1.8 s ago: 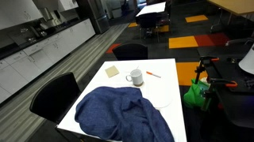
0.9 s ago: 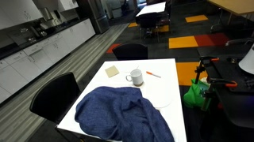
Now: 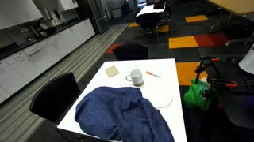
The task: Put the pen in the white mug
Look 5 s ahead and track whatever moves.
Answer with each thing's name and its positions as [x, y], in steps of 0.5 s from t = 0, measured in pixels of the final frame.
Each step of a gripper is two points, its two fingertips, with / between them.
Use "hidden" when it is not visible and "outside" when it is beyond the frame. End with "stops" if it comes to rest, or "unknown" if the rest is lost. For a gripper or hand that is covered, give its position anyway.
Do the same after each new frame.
gripper: [160, 9]/[155, 10] [159, 26]/[153, 29] [161, 37]/[154, 42] [163, 41]/[156, 46] [163, 43]/[156, 48] [165, 54]/[158, 60] [161, 63]/[153, 69] [157, 67]/[151, 73] [155, 70]/[150, 74] [153, 72]/[151, 74] [152, 72]/[151, 73]

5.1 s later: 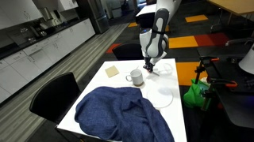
pen with orange cap: [152, 72] [149, 63] [148, 54] [146, 46] [144, 45] [138, 49] [128, 52] [124, 51] [123, 50] [123, 50] [125, 51]
gripper: [152, 71]/[151, 72] [148, 61]/[147, 62] [146, 54]/[145, 55] [144, 44]/[143, 45] [144, 43]/[143, 44] [136, 49]/[135, 49] [126, 52]/[126, 52] [120, 49]/[120, 49] [122, 49]/[122, 49] [120, 49]/[121, 49] [124, 50]/[125, 50]

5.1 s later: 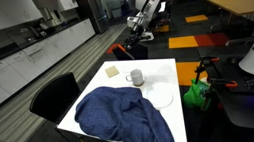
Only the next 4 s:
pen with orange cap: [126, 52] [126, 57] [125, 62] [126, 64] [128, 66] [131, 70] [137, 74] stops
gripper: [125, 52]/[126, 52] [125, 58]/[127, 58] [123, 61]/[124, 62] [126, 64]/[127, 65] [127, 66]/[128, 66] [129, 68]/[131, 69] [128, 67]/[133, 69] [124, 60]/[131, 63] [117, 48]/[125, 51]

